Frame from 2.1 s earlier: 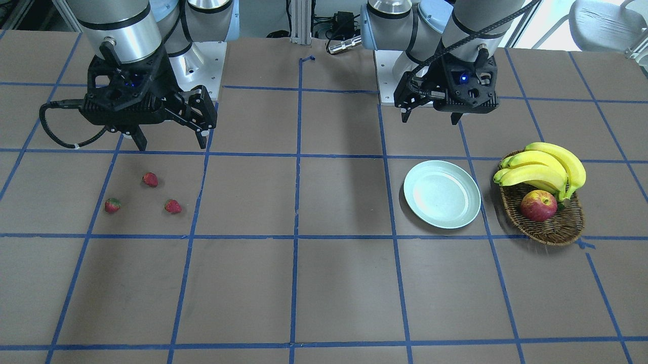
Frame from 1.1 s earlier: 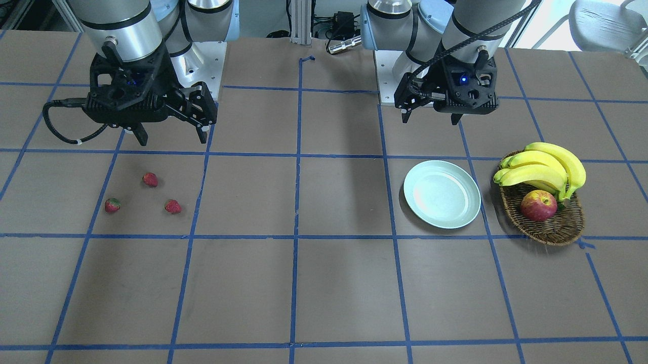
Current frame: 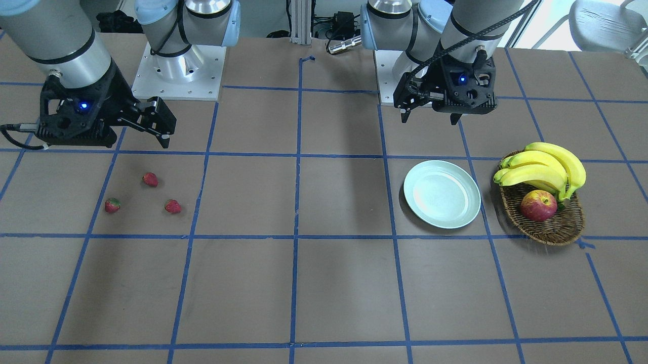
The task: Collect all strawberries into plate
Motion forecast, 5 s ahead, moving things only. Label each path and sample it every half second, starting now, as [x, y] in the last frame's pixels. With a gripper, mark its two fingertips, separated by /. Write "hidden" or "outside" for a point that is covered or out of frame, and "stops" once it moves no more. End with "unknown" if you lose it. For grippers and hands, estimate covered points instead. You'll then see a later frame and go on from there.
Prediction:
red strawberry: [172, 206] [172, 206] [172, 206] [172, 206] [172, 206] [173, 206] [203, 206] [232, 206] [254, 206] hidden hidden
robot's right gripper: [166, 144]/[115, 143] [173, 166]/[130, 168] [181, 195]/[143, 196] [187, 202]/[151, 202] [190, 206]/[157, 207] [185, 208]/[165, 208] [184, 211]/[169, 212] [213, 211]/[198, 211] [279, 211]/[265, 210] [330, 213]/[316, 211] [337, 213]/[310, 210]

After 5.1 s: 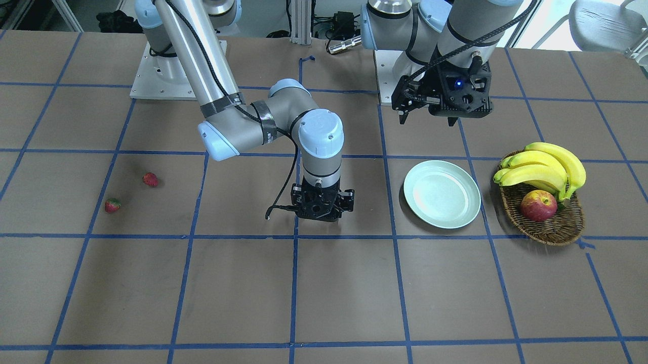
red strawberry: [150, 179] hidden hidden hidden hidden [148, 180] [172, 180] [204, 179] [237, 181] [273, 188] [308, 196]
robot's right gripper: [334, 212]/[304, 209] [275, 204]/[238, 202] [206, 198]/[170, 194] [168, 196]/[133, 191] [166, 186]/[134, 180] [160, 183]/[139, 180] [157, 182]/[144, 180] [188, 184]/[175, 183] [256, 180]/[243, 178] [307, 188]/[295, 185] [321, 194]/[300, 190]

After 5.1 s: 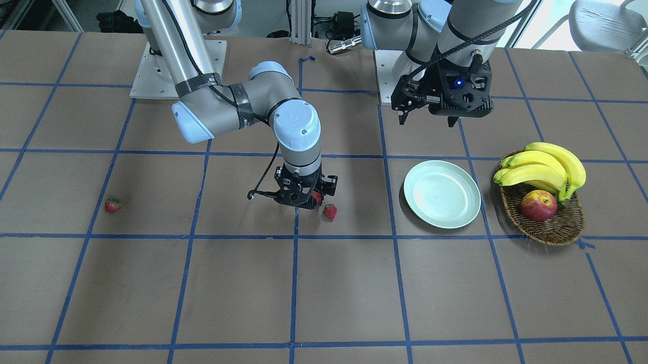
red strawberry with green top: [112, 205] [112, 205] [112, 205] [112, 205] [112, 205] [113, 205] [133, 204] [161, 202] [250, 193] [300, 188] hidden
robot's right gripper: [320, 195]/[296, 190] [276, 203]/[239, 199] [178, 208]/[138, 209] [123, 203]/[84, 206] [131, 206]/[94, 209] [126, 207]/[107, 209] [127, 203]/[114, 204] [168, 205]/[154, 205] [255, 199]/[243, 197] [337, 183]/[325, 181] [355, 182]/[344, 181]

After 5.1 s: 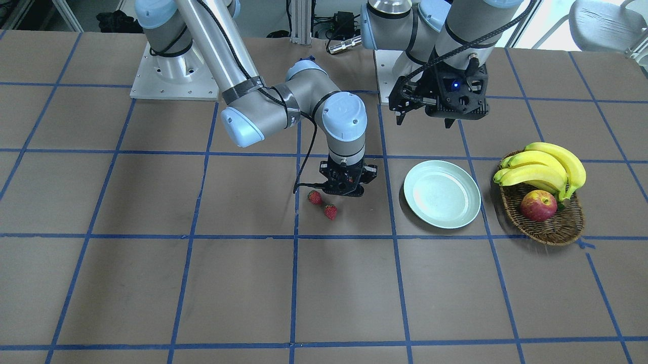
robot's left gripper: [444, 123]/[400, 121] [444, 123]/[399, 121] [444, 123]/[400, 122] [445, 126]/[401, 125] [436, 128]/[394, 133] [405, 140]/[367, 148] [389, 150]/[354, 158] [376, 167]/[344, 173] [370, 180]/[339, 183] [366, 184]/[338, 187] [358, 187]/[346, 188]
robot's right gripper: [355, 183]/[343, 182] [361, 182]/[334, 180] [330, 174]/[292, 172] [251, 151]/[204, 149] [232, 123]/[177, 123] [200, 131]/[144, 129] [189, 131]/[134, 128] [191, 131]/[136, 130] [144, 141]/[89, 134] [165, 142]/[112, 140] [166, 139]/[112, 138]

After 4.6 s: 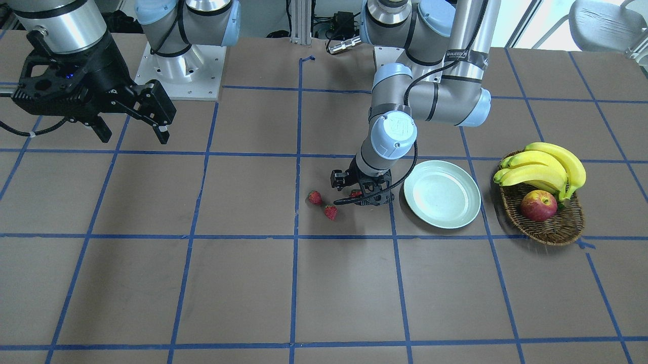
red strawberry with green top: [356, 196] [353, 203] [349, 209] [347, 212] [347, 212] hidden hidden hidden hidden hidden hidden
robot's left gripper: [366, 184]/[338, 187] [357, 187]/[347, 188] [353, 193]/[353, 193] [358, 190]/[349, 191] [369, 194]/[338, 197] [371, 204]/[337, 196] [369, 211]/[339, 196] [368, 216]/[339, 199] [365, 217]/[339, 201] [362, 216]/[340, 202] [356, 214]/[343, 205]
robot's right gripper: [165, 141]/[112, 140] [166, 138]/[112, 137] [175, 133]/[119, 134] [184, 135]/[128, 135] [185, 138]/[130, 136] [186, 146]/[131, 146] [193, 136]/[140, 137] [192, 135]/[138, 135] [188, 134]/[134, 134] stops

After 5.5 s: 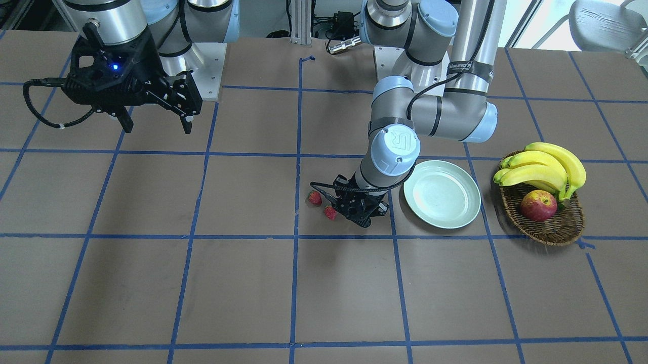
red strawberry: [330, 212] [330, 212] [330, 212] [330, 212] [330, 212] [330, 212] [330, 212] hidden hidden hidden [343, 217]
robot's left gripper: [356, 212]/[345, 205] [373, 207]/[361, 200] [438, 209]/[424, 205] [468, 196]/[455, 193] [466, 192]/[436, 187] [422, 191]/[386, 194] [377, 192]/[347, 208] [353, 199]/[327, 219] [343, 203]/[320, 220] [335, 209]/[325, 215] [361, 215]/[349, 219]

